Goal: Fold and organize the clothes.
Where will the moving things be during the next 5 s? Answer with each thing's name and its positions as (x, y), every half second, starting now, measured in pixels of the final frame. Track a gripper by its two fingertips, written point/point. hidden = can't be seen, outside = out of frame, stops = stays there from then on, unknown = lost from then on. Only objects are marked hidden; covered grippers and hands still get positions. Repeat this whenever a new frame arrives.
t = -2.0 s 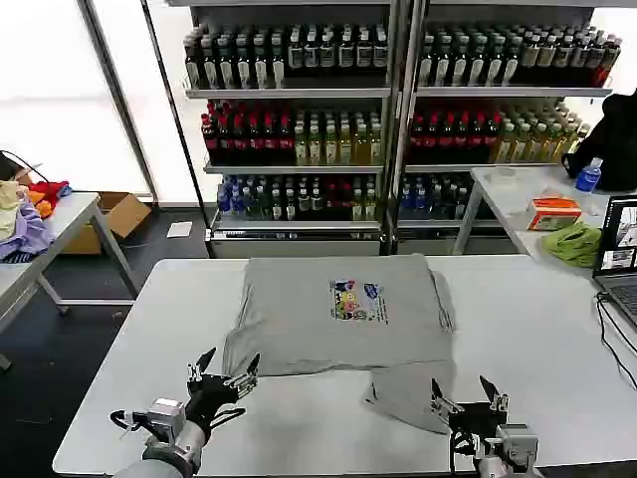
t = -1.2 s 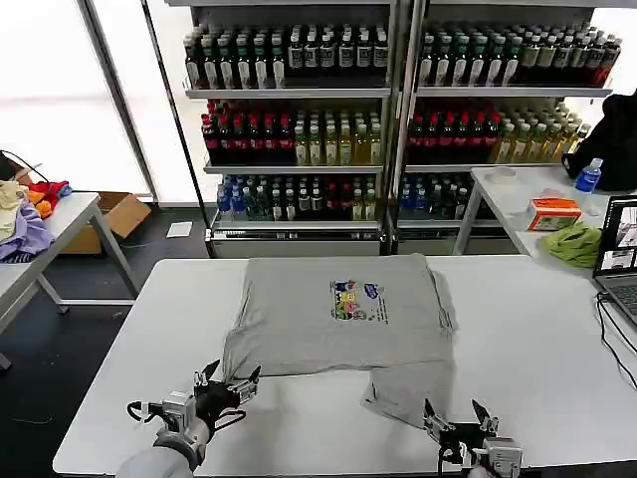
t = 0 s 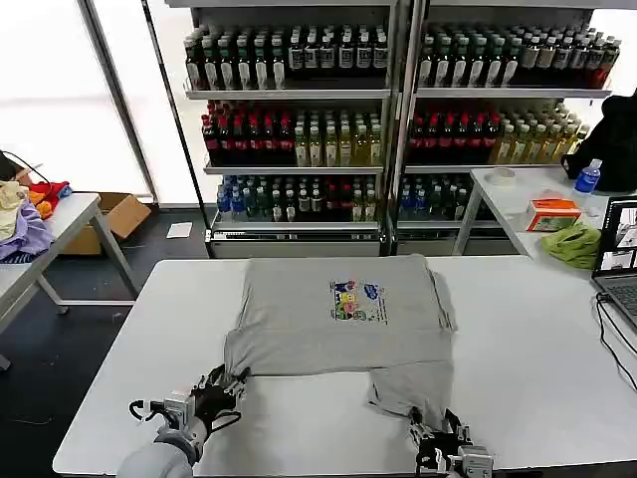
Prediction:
gray printed T-shirt: (346, 325) (346, 323) (344, 314) (343, 302) (341, 294) stops
robot's left gripper: (239, 372)/(240, 372) (246, 374)/(246, 374) (245, 345)/(245, 345) (245, 311)/(245, 311) (253, 291)/(253, 291) (240, 286)/(269, 287) (240, 286)/(269, 286) (238, 292)/(267, 293) (237, 301)/(267, 303) (235, 306)/(265, 308) (242, 313)/(253, 314)
robot's right gripper: (428, 417)/(428, 417) (431, 406)/(431, 406) (443, 350)/(443, 350) (442, 305)/(442, 305) (430, 274)/(430, 274) (403, 271)/(435, 269) (404, 276)/(435, 278) (413, 274)/(445, 279) (432, 302)/(465, 307) (433, 311)/(466, 314) (442, 318)/(446, 319)

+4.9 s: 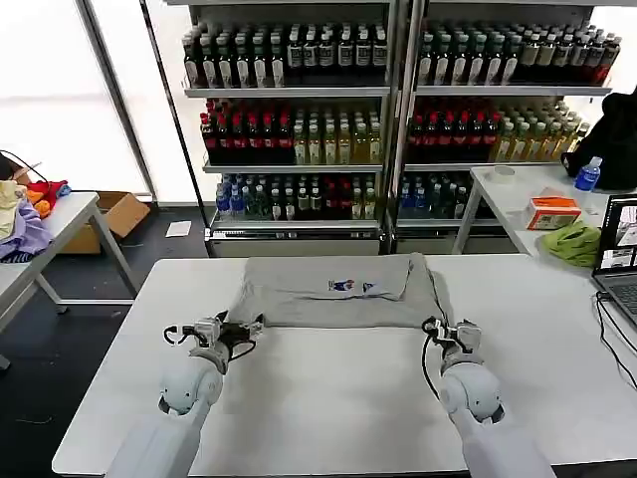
gray printed T-shirt: (341, 292) (341, 293) (342, 297) (349, 319) (356, 342) (361, 377) stops
robot's left gripper: (233, 311)/(263, 313) (246, 318)/(246, 318) (240, 324)/(241, 324) (237, 342)/(238, 342) (241, 388)/(241, 388) (220, 429)/(259, 438) (222, 403)/(262, 411) (212, 352)/(252, 360) (229, 309)/(261, 319) (239, 292)/(267, 301) (238, 294)/(265, 301)
robot's right gripper: (435, 316)/(456, 317) (443, 326)/(443, 326) (450, 339)/(450, 339) (460, 357)/(460, 357) (487, 387)/(487, 387) (474, 419)/(517, 421) (478, 385)/(523, 389) (463, 325)/(505, 327) (425, 274)/(459, 269) (407, 258)/(437, 254) (401, 266)/(429, 262)

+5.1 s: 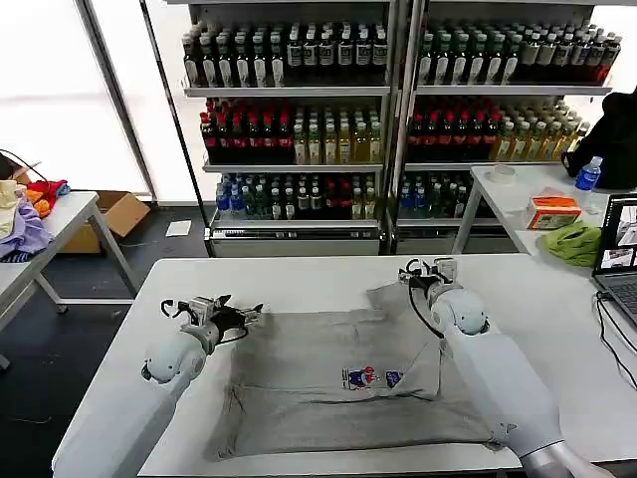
gray printed T-shirt: (359, 379) (359, 379) (359, 379) (359, 379) (356, 377) (355, 376) (355, 376) (355, 381) (354, 395) (354, 399) (355, 402)
robot's left gripper: (236, 295)/(264, 303) (236, 305)/(264, 311) (239, 310)/(266, 316) (255, 319)/(256, 319) (257, 320)/(258, 320) (254, 308)/(254, 308) (250, 305)/(250, 305) (246, 320)/(246, 320) (239, 348)/(240, 348) (241, 367)/(242, 367) (243, 370)/(243, 370)
robot's right gripper: (400, 267)/(428, 263) (397, 274)/(425, 270) (398, 286)/(425, 283) (410, 289)/(410, 289) (412, 290)/(412, 290) (411, 277)/(411, 277) (416, 269)/(416, 269) (434, 297)/(434, 297) (447, 340)/(447, 340) (450, 366)/(450, 366) (455, 375)/(455, 375)

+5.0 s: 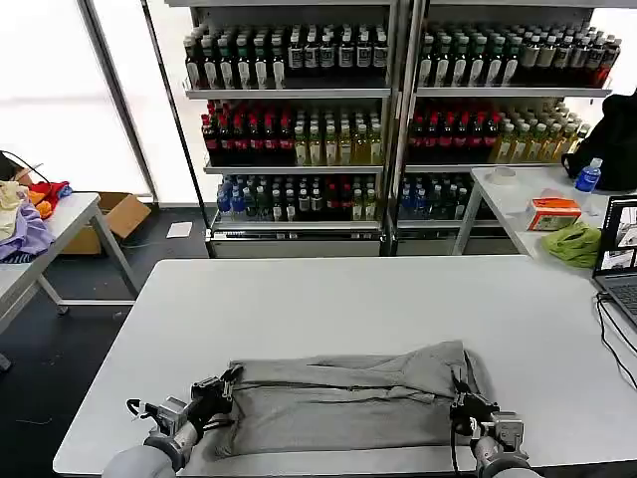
gray printed T-shirt: (355, 402) (355, 402) (355, 402) (355, 402) (357, 402) (337, 400) (313, 397) (214, 380) (228, 383) (250, 385) (259, 385)
robot's left gripper: (243, 370)/(243, 370) (225, 358)/(257, 369) (218, 356)/(252, 363) (222, 371)/(256, 373) (244, 382)/(244, 382) (246, 385)/(246, 385) (200, 372)/(200, 372) (111, 329)/(111, 329) (145, 329)/(145, 329) (217, 349)/(217, 349) (262, 340)/(262, 340)
robot's right gripper: (455, 375)/(455, 375) (440, 374)/(476, 371) (448, 334)/(488, 333) (451, 322)/(492, 320) (454, 317)/(495, 315) (457, 311)/(498, 310) (454, 308)/(495, 306) (450, 309)/(490, 308) (455, 314)/(496, 314) (463, 323)/(505, 324) (468, 332)/(511, 334)

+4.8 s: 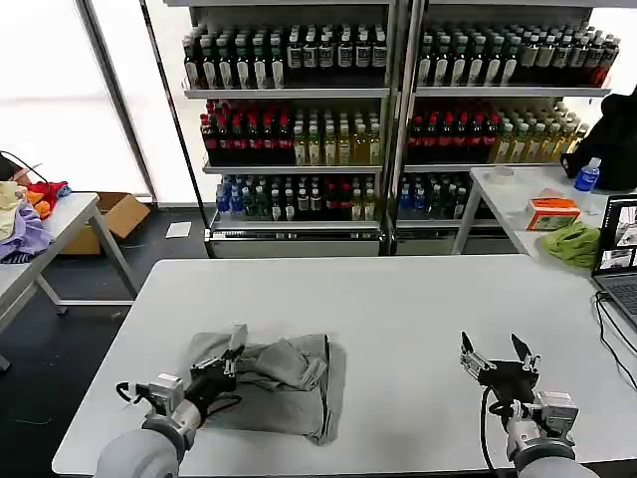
gray printed T-shirt: (257, 384) (262, 385) (266, 385) stops
robot's left gripper: (244, 346)/(244, 346) (281, 342)/(281, 342) (292, 346)/(292, 346) (299, 348)/(316, 353) (317, 356)/(349, 362) (271, 332)/(303, 331) (221, 343)/(253, 340) (215, 351)/(247, 348) (209, 358)/(240, 354) (229, 365)/(230, 365) (233, 369)/(233, 369)
robot's right gripper: (466, 329)/(508, 330) (470, 334)/(512, 337) (467, 337)/(509, 339) (467, 339)/(509, 342) (466, 339)/(508, 342) (456, 334)/(497, 335) (450, 329)/(489, 329) stops

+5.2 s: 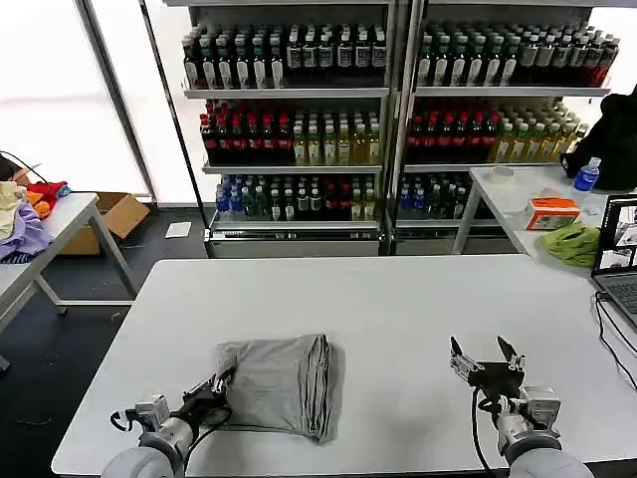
gray printed T-shirt: (271, 386) (202, 369) (137, 346) (170, 341) (205, 345) (226, 353) (247, 360) (256, 363) stops
robot's left gripper: (233, 369)/(233, 369) (189, 352)/(189, 352) (90, 308)/(90, 308) (162, 307)/(162, 307) (260, 331)/(267, 333) (287, 320)/(320, 327) (258, 307)/(292, 311) (199, 305)/(235, 306) (169, 310)/(207, 308) (163, 310)/(200, 308) (164, 314)/(201, 311)
robot's right gripper: (453, 333)/(493, 332) (453, 328)/(493, 327) (453, 328)/(493, 327) (460, 332)/(501, 332) (464, 339)/(505, 340) (455, 338)/(495, 339) (410, 333)/(445, 336) (348, 320)/(378, 322) (308, 332)/(337, 333) (311, 339)/(311, 339) (323, 333)/(323, 333)

